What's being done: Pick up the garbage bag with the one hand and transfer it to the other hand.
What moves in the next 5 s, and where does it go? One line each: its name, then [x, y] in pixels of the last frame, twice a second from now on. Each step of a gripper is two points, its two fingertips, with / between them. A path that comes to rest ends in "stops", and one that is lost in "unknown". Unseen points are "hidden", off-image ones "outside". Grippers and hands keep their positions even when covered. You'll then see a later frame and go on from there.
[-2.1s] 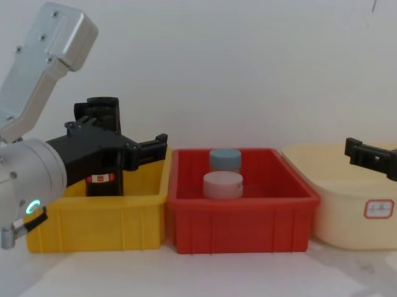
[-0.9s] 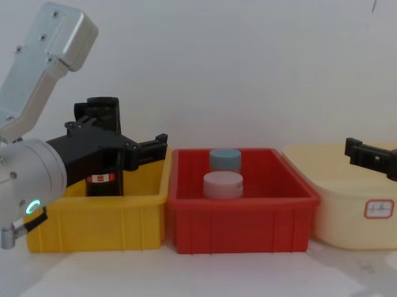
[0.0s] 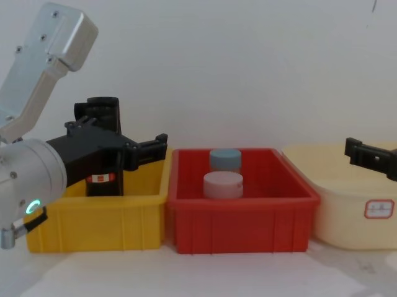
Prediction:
robot's right gripper: [348, 142]/outside [348, 142]/outside [346, 143]/outside [314, 142]/[363, 126] [280, 134]/[320, 119] [259, 141]/[295, 125] [231, 146]/[268, 131] [206, 147]/[243, 135] [197, 161]/[233, 147] [198, 177]/[234, 163] [198, 187]/[233, 173]

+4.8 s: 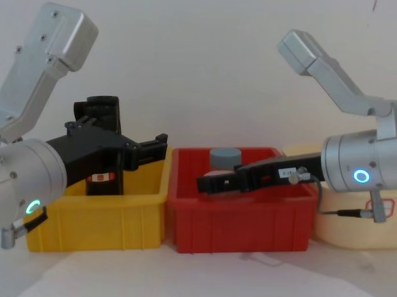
pink-lidded jar: [223, 205] [223, 205] [224, 204] [225, 204] [230, 182] [259, 128] [309, 89] [372, 95] [395, 147] [396, 178] [396, 179]
robot's right gripper: [198, 183]/[234, 169] [198, 190]/[233, 177] [203, 190]/[227, 182] [203, 191]/[227, 183] [207, 170]/[231, 162] [233, 109]/[258, 101] [286, 68]/[314, 57] [347, 80]/[377, 68] [381, 132]/outside [382, 147]/outside [380, 152]/outside

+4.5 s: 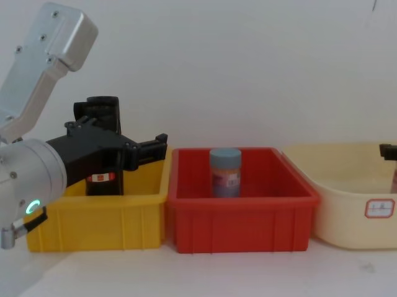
robot's left gripper: [115, 118]/[166, 139] [115, 118]/[166, 139] [133, 78]/[186, 99] [165, 50]/[223, 68] [149, 82]/[208, 98] [145, 90]/[204, 105] [110, 101]/[173, 112] [25, 122]/[93, 127] outside/[53, 133] [41, 138]/[98, 143] [68, 137]/[123, 142]

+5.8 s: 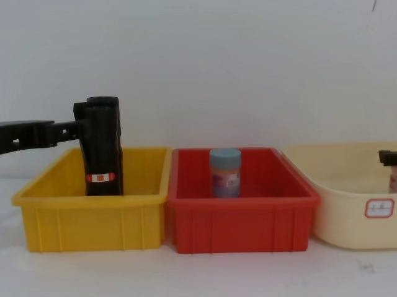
black garbage bag roll with red label: [100, 164] [100, 164] [100, 164] [100, 164] [100, 164] [100, 164] [100, 164] [100, 164] [99, 163] [98, 162] [102, 147]
robot's left gripper: [37, 123]/[90, 125] [39, 135]/[88, 136] [57, 144]/[102, 146] [67, 147]/[110, 151] [81, 147]/[122, 151] [90, 143]/[130, 148] [90, 136]/[130, 141] [91, 134]/[129, 139] [99, 134]/[121, 137] [101, 133]/[119, 136] [101, 128]/[119, 131]

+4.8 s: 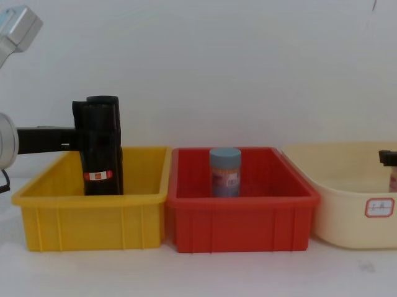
black garbage bag roll with red label: [98, 162] [108, 125] [130, 87] [166, 63] [203, 41] [229, 27] [238, 23] stops
robot's left gripper: [101, 133]/[119, 136] [108, 103]/[126, 106] [134, 58]/[151, 60] [168, 32]/[183, 33] [207, 9]/[219, 6] outside outside outside stops
robot's right gripper: [380, 154]/outside [380, 154]/outside [380, 153]/outside [371, 136]/outside [363, 104]/outside [351, 91]/[381, 66] [327, 93]/[346, 71] [299, 71]/[315, 53] [274, 53]/[293, 34] [252, 34]/[271, 18] [240, 19]/[258, 5]

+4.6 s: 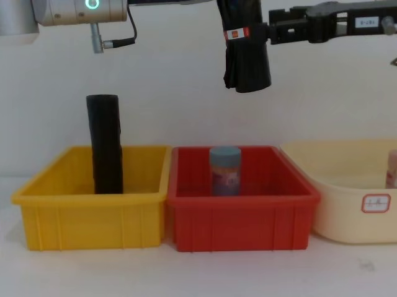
black garbage bag roll with red label: [242, 23] [240, 23] [239, 23] [241, 22] [243, 22] [240, 23] [230, 24] stops
robot's right gripper: [248, 31]/[267, 15] [239, 18]/[257, 4] [236, 45]/[258, 28] [240, 75]/[265, 57] [236, 55]/[260, 42] [225, 33]/[246, 21] [216, 45]/[236, 30] [211, 43]/[231, 30] [208, 34]/[229, 28] [205, 35]/[227, 33] [200, 37]/[223, 35]

